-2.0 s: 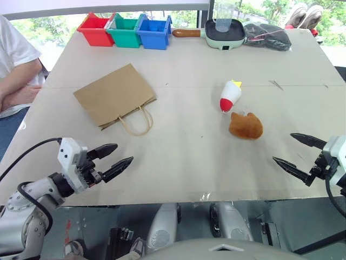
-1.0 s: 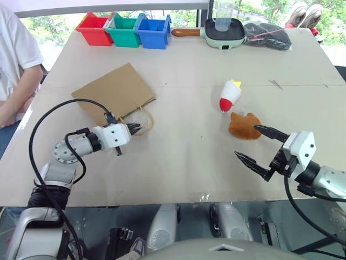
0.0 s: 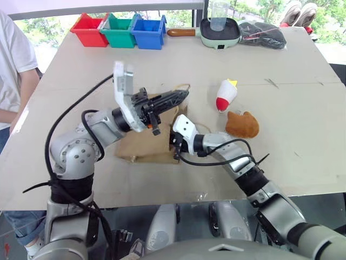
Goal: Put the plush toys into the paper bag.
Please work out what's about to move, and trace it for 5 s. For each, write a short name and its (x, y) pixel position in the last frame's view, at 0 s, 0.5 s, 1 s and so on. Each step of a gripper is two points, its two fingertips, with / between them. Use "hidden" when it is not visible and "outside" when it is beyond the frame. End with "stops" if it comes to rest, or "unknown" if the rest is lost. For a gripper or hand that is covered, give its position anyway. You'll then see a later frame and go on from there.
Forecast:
brown paper bag: (151, 128) (155, 120) (155, 118) (153, 118) (152, 116) (152, 114) (151, 113) (152, 114) (157, 111) (178, 106) (176, 107)
white and red plush toy: (228, 95) (228, 95) (228, 95) (228, 95) hidden hidden hidden (164, 120) (166, 114) (180, 104) (178, 104)
brown plush toy: (243, 125) (243, 125) (243, 125) (243, 125) hidden hidden (243, 125) (244, 125) (246, 125) (265, 70) (179, 44)
left gripper: (187, 91)/(189, 93) (156, 67)/(158, 69) (152, 68)/(154, 70) (159, 75)/(161, 76) (166, 75)/(168, 77) (174, 75)/(176, 77) (181, 76)/(183, 79) (167, 76)/(168, 78) (163, 57)/(164, 60) (145, 82)/(148, 84) (144, 79)/(146, 81)
right gripper: (157, 132)/(156, 135) (161, 131)/(160, 134) (176, 122)/(169, 132) (218, 89)/(208, 98) (206, 92)/(199, 102) (176, 103)/(173, 113) (153, 109)/(152, 126) (203, 102)/(194, 124) (242, 118)/(237, 133) (260, 72)/(256, 79) (176, 47)/(171, 53)

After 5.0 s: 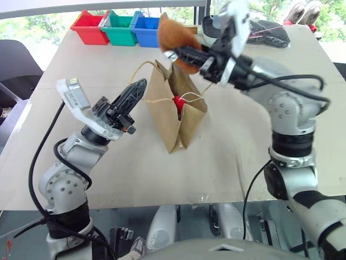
brown paper bag: (176, 107) (174, 109) (174, 110) (176, 110) (177, 110) (180, 111) (185, 114) (189, 109) (193, 104) (193, 103) (192, 106)
white and red plush toy: (178, 104) (175, 110) (175, 115) (176, 116) (176, 116) (181, 119) (191, 125) (190, 118) (187, 111) hidden hidden
brown plush toy: (179, 44) (174, 89) (177, 102) (177, 100) (177, 98) (183, 100) (195, 106) (198, 101) (198, 96) (200, 96) (203, 102)
left gripper: (144, 79)/(146, 81) (136, 85)/(138, 88) (131, 92)/(133, 95) (130, 88)/(132, 90) (129, 84)/(132, 86) (128, 73)/(133, 79) (132, 77)/(141, 88) (150, 98)/(162, 113) (170, 110)/(187, 129) (172, 111)/(185, 125) (166, 106)/(173, 116)
right gripper: (176, 47)/(171, 53) (171, 90)/(167, 97) (175, 98)/(171, 111) (182, 83)/(180, 91) (190, 68)/(189, 71) (203, 69)/(198, 76) (222, 83)/(214, 98) (207, 99)/(202, 109) (185, 117)/(183, 122) (206, 120)/(200, 131) (242, 121)/(229, 145)

